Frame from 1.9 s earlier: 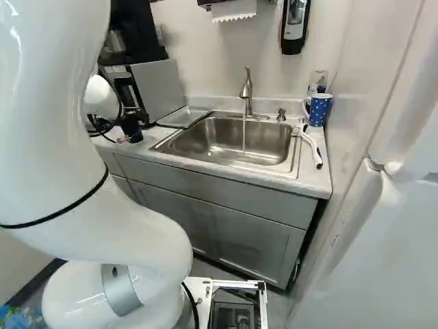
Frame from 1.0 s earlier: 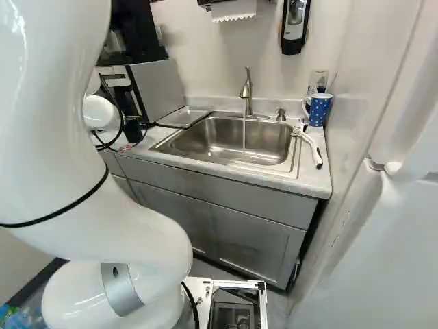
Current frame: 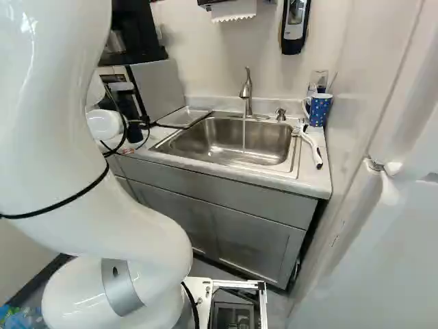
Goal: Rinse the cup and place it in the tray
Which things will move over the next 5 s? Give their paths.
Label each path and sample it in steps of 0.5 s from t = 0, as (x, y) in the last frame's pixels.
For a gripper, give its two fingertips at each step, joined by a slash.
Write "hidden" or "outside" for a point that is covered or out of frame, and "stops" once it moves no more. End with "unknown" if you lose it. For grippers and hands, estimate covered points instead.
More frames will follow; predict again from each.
dark blue cup: (132, 129) (132, 129) (132, 129) (135, 122) (144, 112) (155, 108) (165, 103) (176, 100) (187, 99) (197, 98) (207, 101)
black robot gripper: (124, 128)/(140, 131) (125, 128)/(139, 130) (125, 128)/(139, 130) (128, 122)/(143, 124) (137, 111)/(152, 113) (148, 106)/(163, 108) (159, 101)/(174, 102) (169, 98)/(185, 99) (180, 97)/(196, 98) (190, 96)/(207, 97) (199, 99)/(217, 100)

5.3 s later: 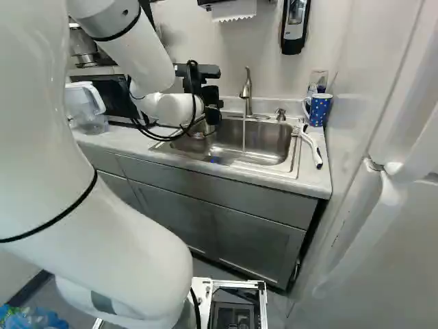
dark blue cup: (211, 105) (215, 114) (221, 116) (228, 119) (234, 121) (237, 121) (241, 121) stops
black robot gripper: (204, 103)/(221, 104) (207, 111)/(224, 112) (214, 114)/(231, 116) (221, 117)/(238, 119) (227, 120)/(244, 121) (230, 120)/(247, 121) (233, 120)/(250, 121) stops

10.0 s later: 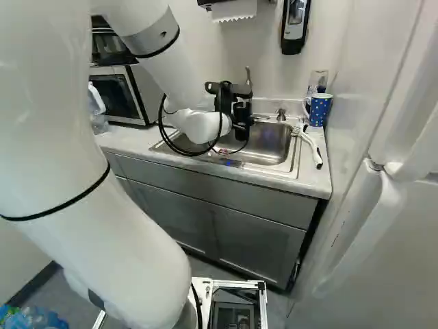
dark blue cup: (242, 121) (232, 121) (223, 117) (214, 112) (209, 105) (206, 101) (206, 94) (205, 90) stops
black robot gripper: (234, 121)/(251, 122) (224, 120)/(242, 121) (216, 115)/(233, 116) (207, 110)/(224, 111) (202, 103)/(219, 104) (199, 98)/(216, 100) (198, 91)/(215, 93) (198, 88)/(215, 90) (198, 86)/(214, 92) (200, 84)/(213, 94) (201, 83)/(211, 96)

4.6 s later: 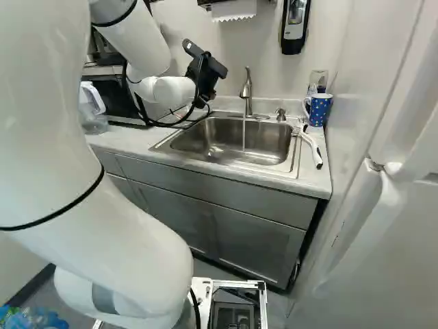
black robot gripper: (200, 84)/(213, 95) (202, 82)/(211, 97) (204, 82)/(209, 98) (206, 82)/(207, 98) (208, 82)/(205, 99) (210, 83)/(203, 99) (210, 83)/(203, 99) (210, 83)/(203, 99) (209, 82)/(204, 99) (207, 82)/(206, 98) (205, 82)/(208, 98)

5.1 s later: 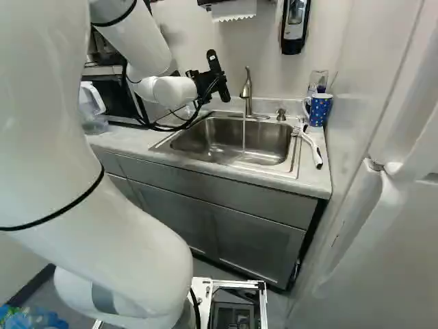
dark blue cup: (206, 89) (206, 89) (206, 89) (206, 89) (206, 90) (205, 90) (202, 90) (194, 89) (188, 90) (184, 92) (183, 96)
black robot gripper: (205, 82)/(208, 98) (202, 82)/(210, 97) (201, 83)/(212, 95) (199, 85)/(214, 93) (198, 86)/(214, 91) (198, 87)/(215, 88) (195, 87)/(212, 88) (187, 86)/(204, 88) (180, 87)/(197, 88) (176, 90)/(192, 91) (175, 93)/(191, 95)

